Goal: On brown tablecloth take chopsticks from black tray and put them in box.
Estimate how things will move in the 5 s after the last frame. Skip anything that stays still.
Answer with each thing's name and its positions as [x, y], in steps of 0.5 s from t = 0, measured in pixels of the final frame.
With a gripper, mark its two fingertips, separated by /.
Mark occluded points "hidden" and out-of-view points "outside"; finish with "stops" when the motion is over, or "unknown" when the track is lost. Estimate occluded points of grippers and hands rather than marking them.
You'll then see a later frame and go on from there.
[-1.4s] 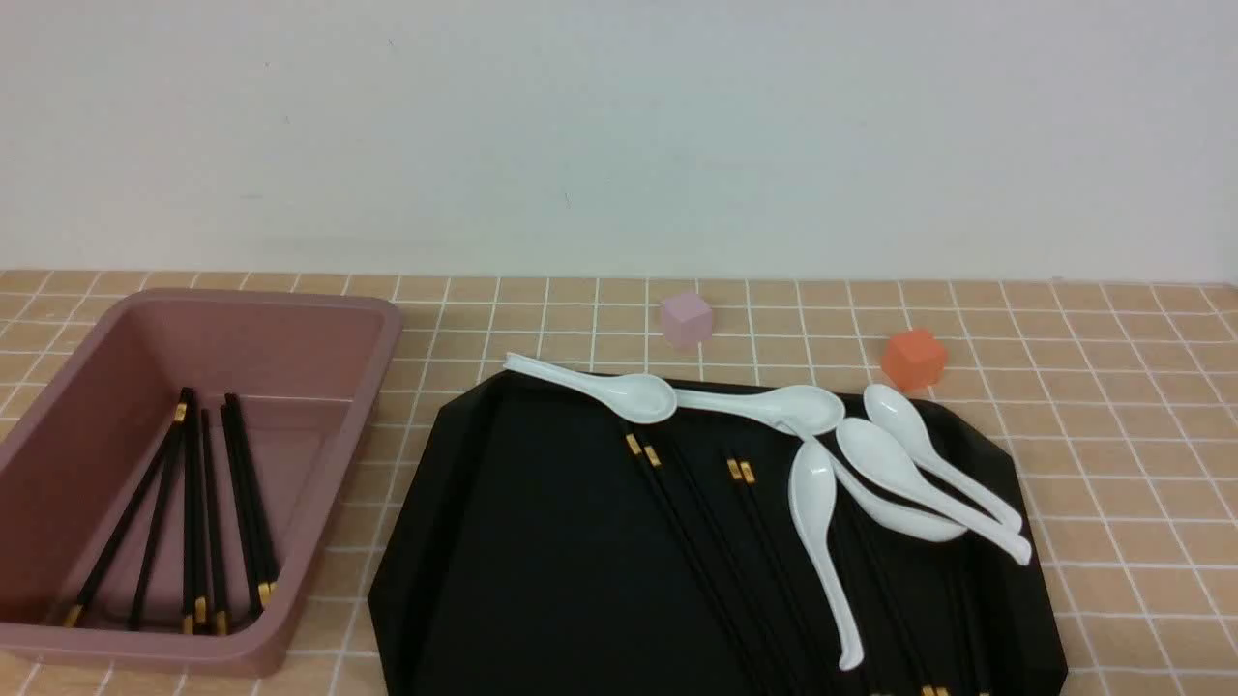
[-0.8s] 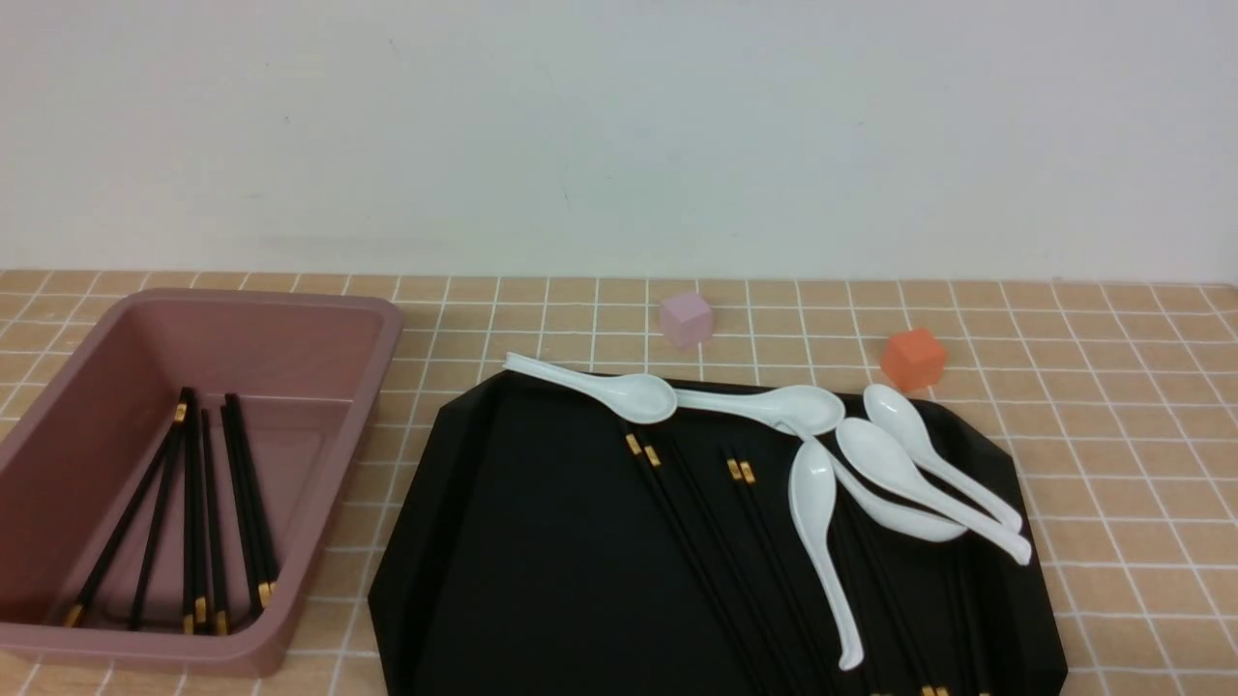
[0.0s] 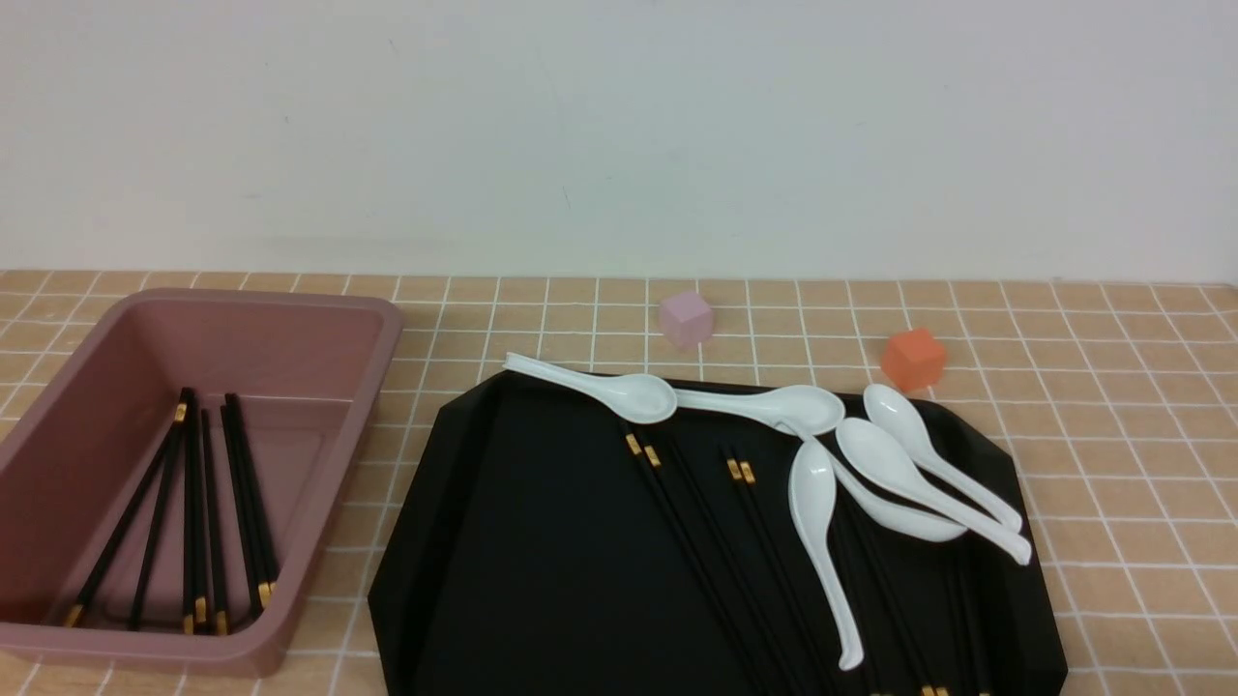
robot's left gripper: outside outside outside outside [244, 616]/[244, 616] [494, 685]/[494, 685] [638, 579]/[648, 577] [643, 510]/[693, 487] [640, 491]/[687, 464] [640, 502]/[686, 475] [626, 474]/[674, 448]

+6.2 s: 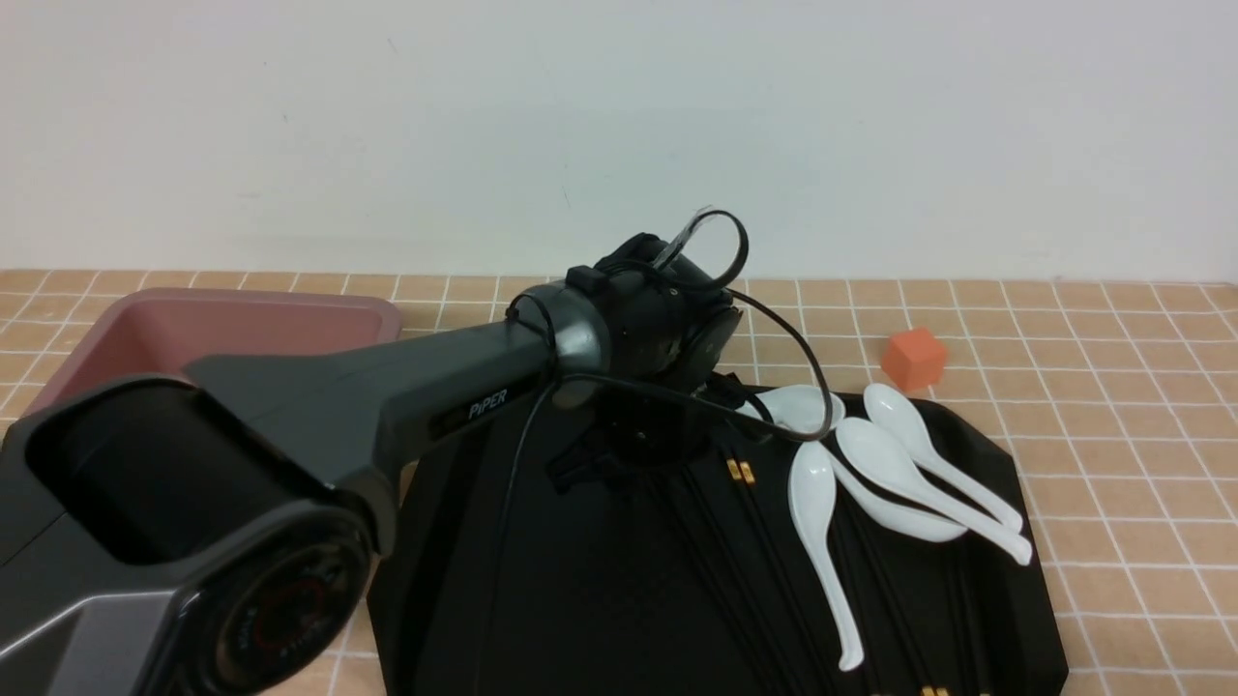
black chopstick with gold band: [698, 563] [683, 566] [655, 571] [625, 565] [563, 469] [241, 391] [119, 465] [136, 497] [137, 507] stops
black chopstick with gold band: [710, 570] [694, 573] [665, 579] [634, 573] [568, 477] [247, 398] [126, 471] [164, 501] [182, 510] stops
robot's left gripper: [628, 492]/[665, 472] [629, 502]/[665, 483] [613, 523]/[629, 517] [597, 532]/[615, 528] [530, 388]/[549, 381] [247, 246]/[271, 244] [151, 365]/[174, 367] [162, 389]/[213, 394] [168, 354]/[168, 354] [56, 327]/[56, 327] outside

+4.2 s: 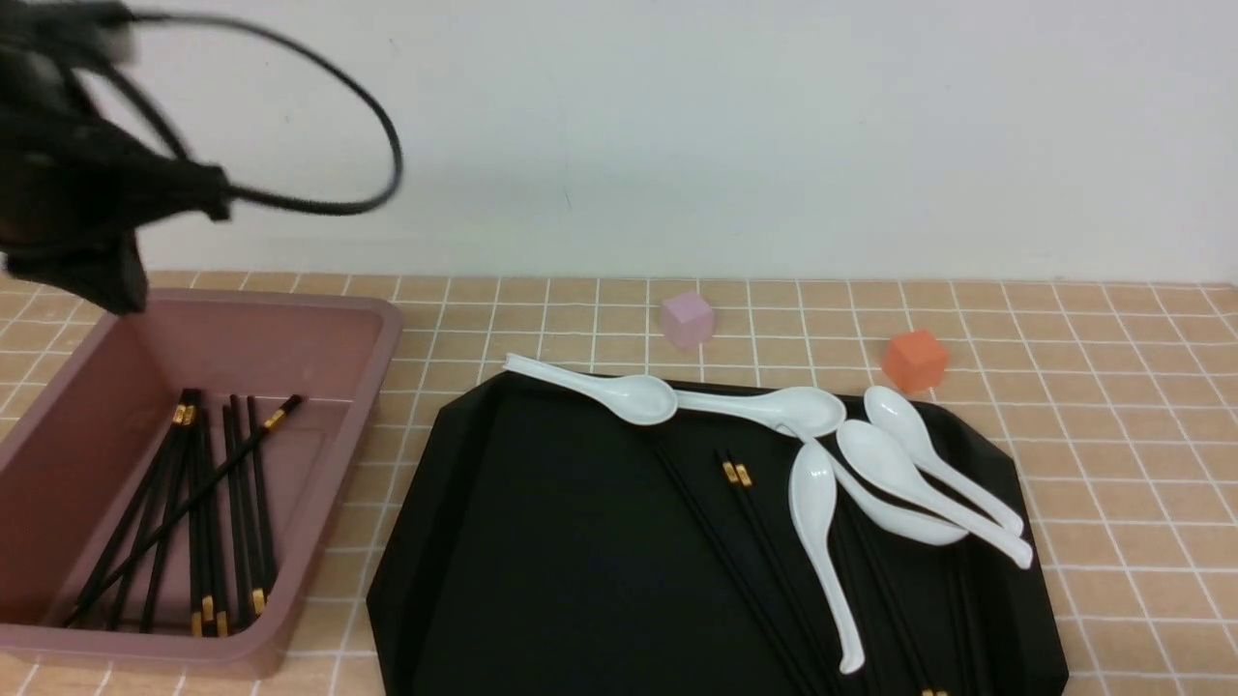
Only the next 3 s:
robot's left gripper: [133, 298]/[133, 298] outside outside outside outside stops

